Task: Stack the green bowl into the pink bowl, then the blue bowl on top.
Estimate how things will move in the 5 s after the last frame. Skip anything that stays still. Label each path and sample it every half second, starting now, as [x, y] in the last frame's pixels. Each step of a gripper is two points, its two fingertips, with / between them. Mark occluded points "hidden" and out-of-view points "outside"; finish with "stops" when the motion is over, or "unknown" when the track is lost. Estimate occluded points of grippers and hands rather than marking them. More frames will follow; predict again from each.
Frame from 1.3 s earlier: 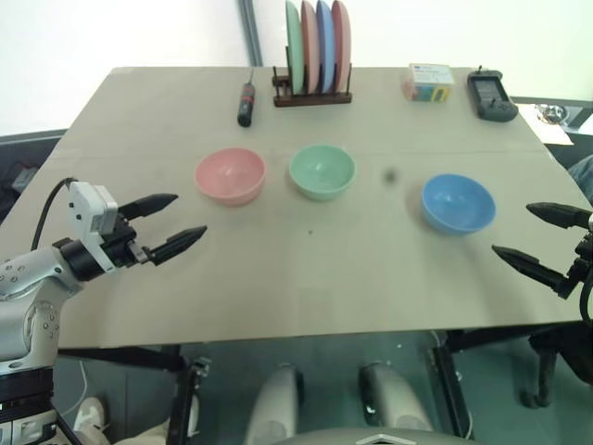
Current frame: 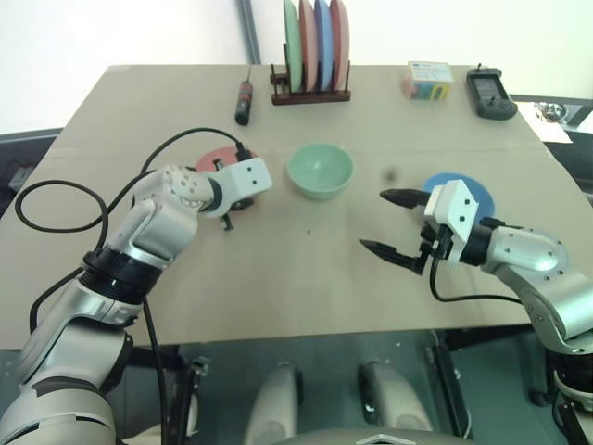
pink bowl: [230, 175] [267, 206] [299, 225] stops
green bowl: [321, 172] [321, 172] [321, 172] [321, 172] [321, 167] [321, 146] [311, 153] [306, 192] [302, 222] stops
blue bowl: [457, 202] [457, 202] [457, 202] [457, 202] [457, 202] [457, 202] [457, 202] [457, 202] [456, 201] [454, 191] [309, 186]
left gripper: [244, 193]/[248, 204] [269, 233]/[274, 241] [302, 244]/[297, 272] [262, 208]/[280, 248] [207, 218]/[235, 255] [188, 213]/[222, 248] [191, 206]/[225, 241] [221, 194]/[247, 234] [246, 184]/[264, 228] [246, 186]/[264, 230] [213, 215]/[231, 250]
right gripper: [380, 194]/[359, 241] [388, 197]/[366, 242] [397, 199]/[375, 243] [365, 176]/[354, 220] [325, 166]/[326, 203] [323, 171]/[321, 188] [342, 177]/[333, 192] [395, 185]/[377, 207] [435, 195]/[414, 217] [428, 201]/[418, 207] [301, 215]/[292, 230]

